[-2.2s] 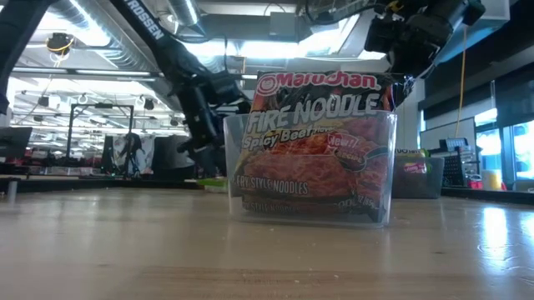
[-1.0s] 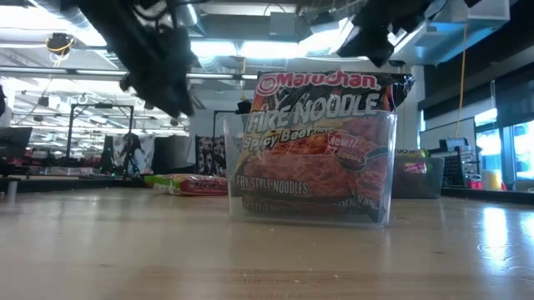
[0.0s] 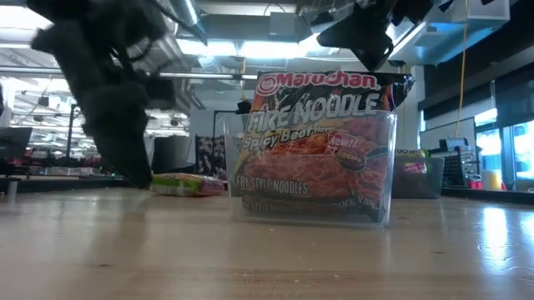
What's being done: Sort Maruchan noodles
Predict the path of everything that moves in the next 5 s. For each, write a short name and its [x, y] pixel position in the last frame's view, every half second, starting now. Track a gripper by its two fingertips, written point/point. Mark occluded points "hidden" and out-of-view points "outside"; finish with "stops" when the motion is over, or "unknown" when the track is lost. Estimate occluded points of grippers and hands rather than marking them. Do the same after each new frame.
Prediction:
pink and green Maruchan ramen packet: [187, 184] [188, 185] [189, 186] [137, 191] [88, 195] [69, 199] [57, 210] [48, 223] [67, 216] [111, 211] [154, 207]
robot's left gripper: [149, 188]/[152, 186] [181, 122]/[196, 121] [181, 175]/[195, 178] [165, 181]/[164, 184] [107, 166]/[76, 167] [112, 137]/[87, 127] [45, 201]/outside outside [20, 197]/outside [72, 220]/outside [86, 214]/outside
robot's right gripper: outside/[317, 32] outside/[309, 39] [313, 6]/[307, 42] outside/[321, 39] outside/[323, 39] outside outside outside [205, 12]/[268, 161] [189, 96]/[270, 215] [144, 126]/[224, 237]

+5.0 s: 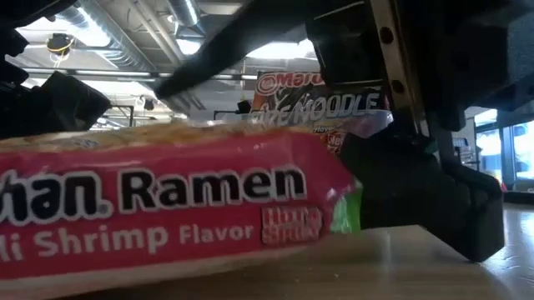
pink and green Maruchan ramen packet: [154, 207] [162, 184] [175, 154] [209, 96] [243, 38] [263, 2] hidden hidden hidden [216, 13] [219, 42]
robot's left gripper: [86, 214]/outside [119, 166]/[31, 159] [77, 57]/outside outside [220, 2]/outside [244, 10]/outside outside outside outside [225, 15]/[226, 6] [223, 66]/[224, 59]
robot's right gripper: [144, 126]/[224, 237] [108, 89]/[186, 194] [131, 83]/[168, 134] outside outside outside outside outside outside outside outside

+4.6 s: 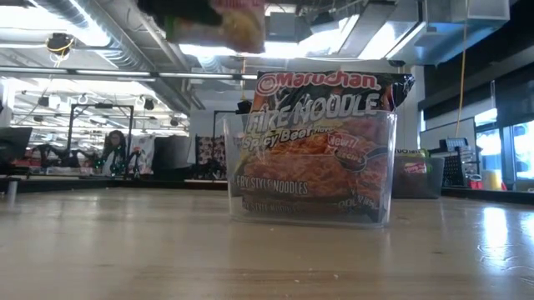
pink and green Maruchan ramen packet: [216, 13] [220, 49] [227, 84] [233, 71] [233, 72] [253, 33] [324, 43] [388, 91] [406, 129] [407, 153] [411, 167]
robot's left gripper: [222, 26]/[222, 18] [224, 72]/[224, 64] [227, 109]/[227, 105] [231, 96]/[230, 92] [231, 96]/[230, 91] [215, 69]/[211, 59] [199, 71]/[194, 62] [199, 71]/[194, 63] [200, 70]/[195, 62] [203, 66]/[199, 57] [203, 66]/[199, 57]
robot's right gripper: outside outside [241, 28]/[248, 55] [226, 48]/[232, 71] [227, 56]/[228, 61] [240, 14]/[242, 21] [317, 20]/[317, 24] [379, 85]/[378, 85] [393, 123]/[392, 123] [395, 149]/[395, 150] [402, 160]/[404, 159]

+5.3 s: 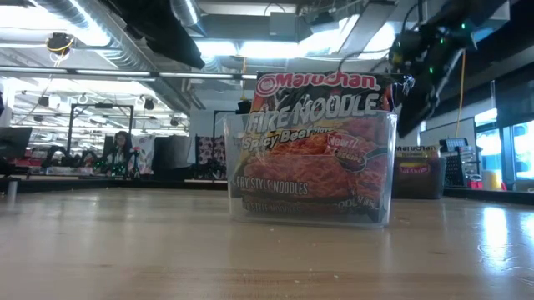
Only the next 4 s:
robot's left gripper: [204, 66]/[200, 56] [210, 50]/[209, 48] [183, 45]/[183, 44] [161, 60]/[161, 60] [155, 76]/[155, 76] [151, 84]/[151, 84] stops
robot's right gripper: [398, 132]/[402, 136] [362, 78]/[362, 86] [351, 65]/[351, 66] [383, 53]/[383, 53] [404, 82]/[404, 82] [410, 83]/[410, 83] stops

